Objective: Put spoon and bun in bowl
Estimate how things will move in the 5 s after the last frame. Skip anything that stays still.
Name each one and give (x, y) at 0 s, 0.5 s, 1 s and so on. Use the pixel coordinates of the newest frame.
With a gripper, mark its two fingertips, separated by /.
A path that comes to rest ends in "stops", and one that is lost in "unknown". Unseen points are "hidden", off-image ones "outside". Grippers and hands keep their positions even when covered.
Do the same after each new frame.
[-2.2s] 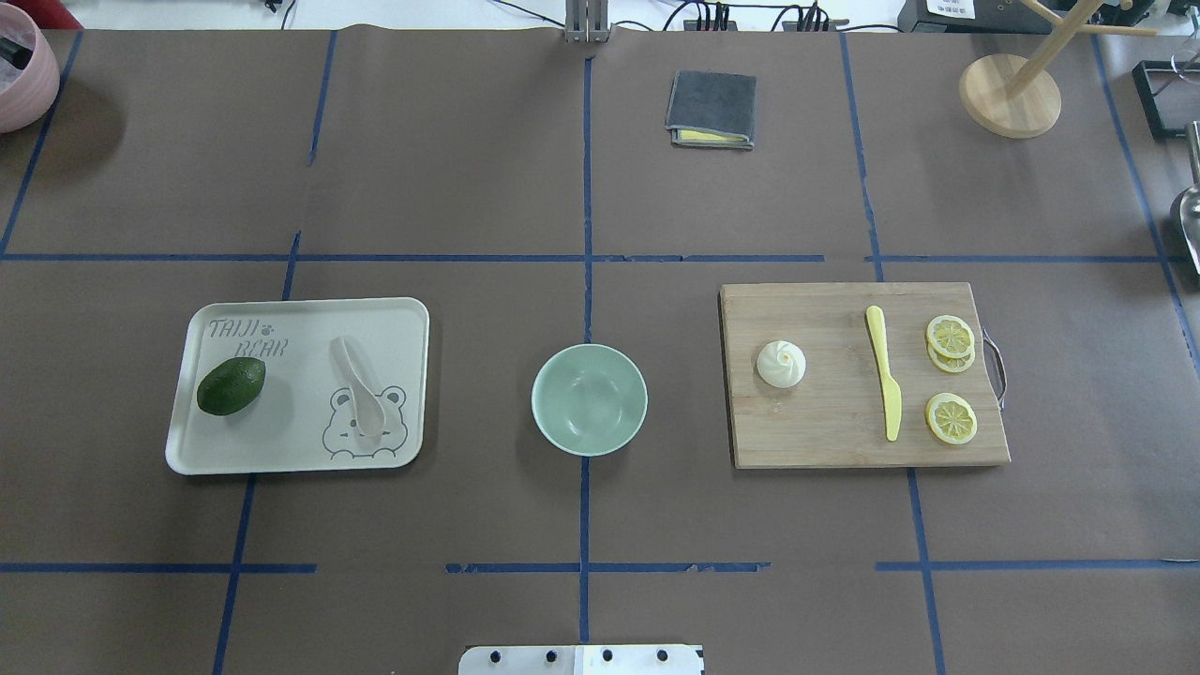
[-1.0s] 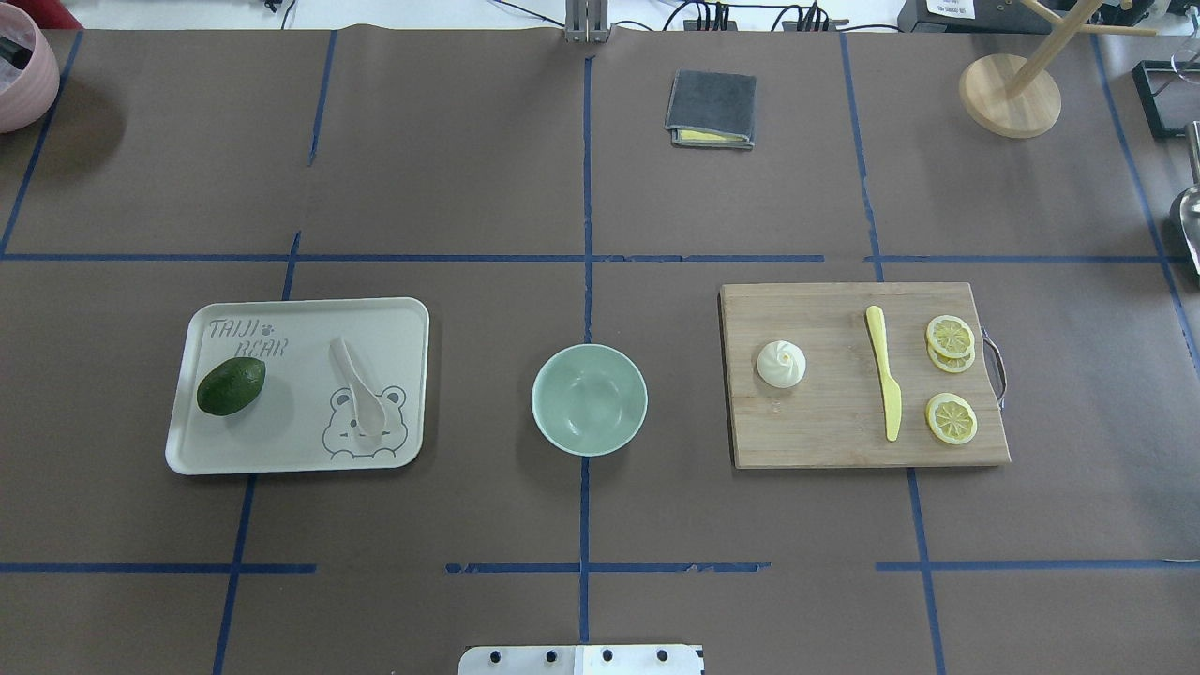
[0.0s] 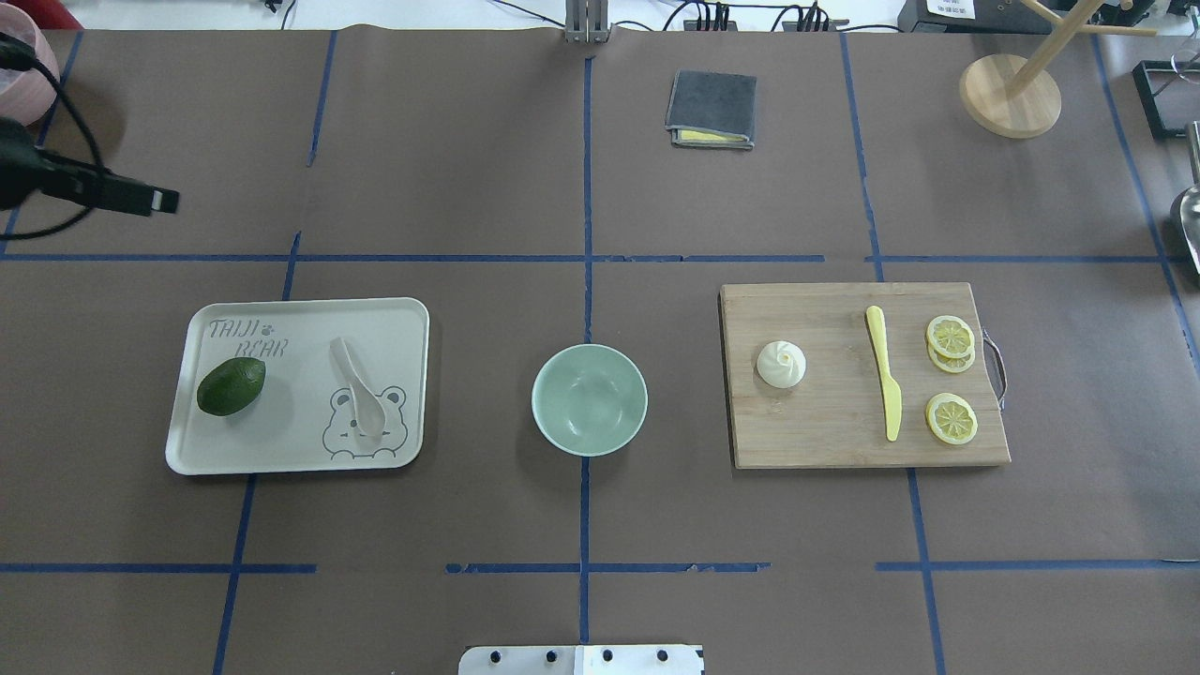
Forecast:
white ceramic spoon: (358, 388) (358, 388) (358, 388) (358, 388) (358, 388) (358, 388) (356, 390) (379, 380) (464, 358) (534, 354) (553, 371)
robot's left gripper: (106, 177)/(172, 200) (213, 276)/(286, 283) (302, 329)/(348, 316) (323, 353)/(368, 341) (327, 369)/(372, 357) (328, 372)/(371, 361) (347, 370)/(360, 366) (365, 360)/(377, 357) (445, 333)/(458, 328) (531, 337)/(544, 331) (548, 359)/(564, 352)

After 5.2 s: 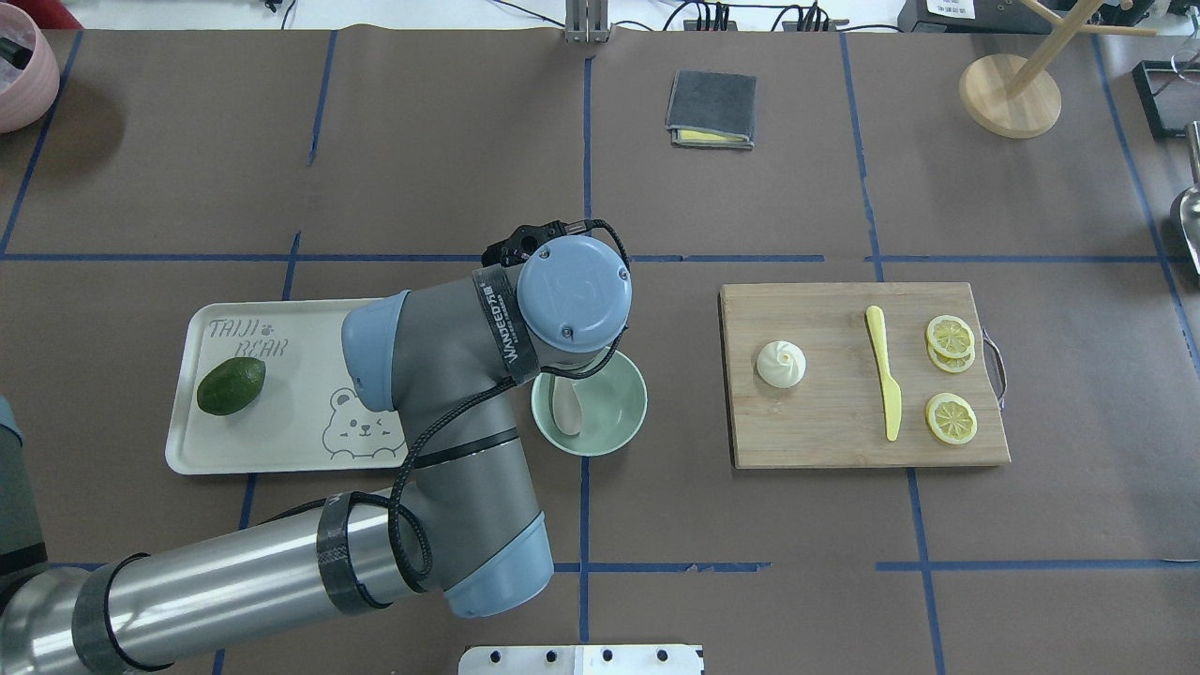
white steamed bun: (780, 364) (780, 364) (780, 364) (780, 364) (780, 364) (780, 364) (780, 364) (780, 364) (741, 351) hidden hidden
robot's left gripper: (536, 363)/(575, 348) (438, 332)/(520, 329) (218, 167)/(296, 202) outside outside outside stops
robot's right gripper: outside outside outside (1152, 231)/outside (970, 243)/(1035, 226) (825, 316)/(893, 297) (746, 370)/(807, 351) (758, 379)/(799, 366) (745, 367)/(760, 362) (640, 371)/(654, 368) (592, 394)/(621, 388)

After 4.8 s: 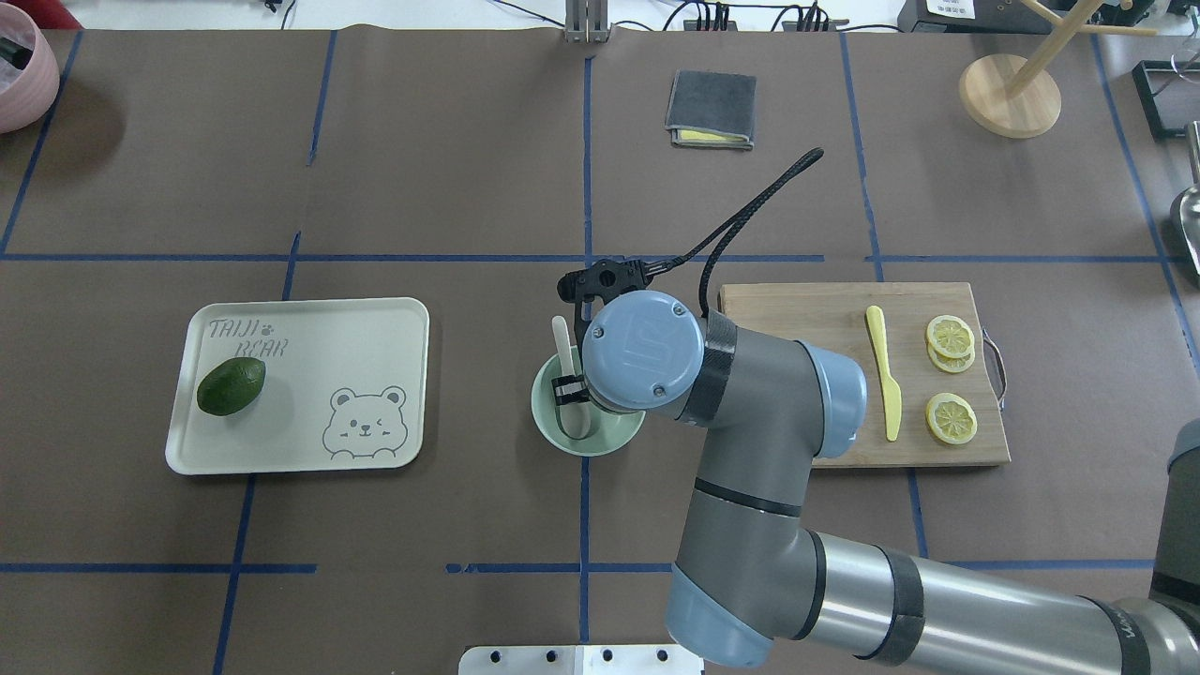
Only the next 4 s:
robot's right gripper: (603, 389)/(618, 386) (573, 397)/(635, 384) (603, 346)/(678, 330) (792, 218)/(861, 189) (1091, 174)/(1155, 139) outside outside stops

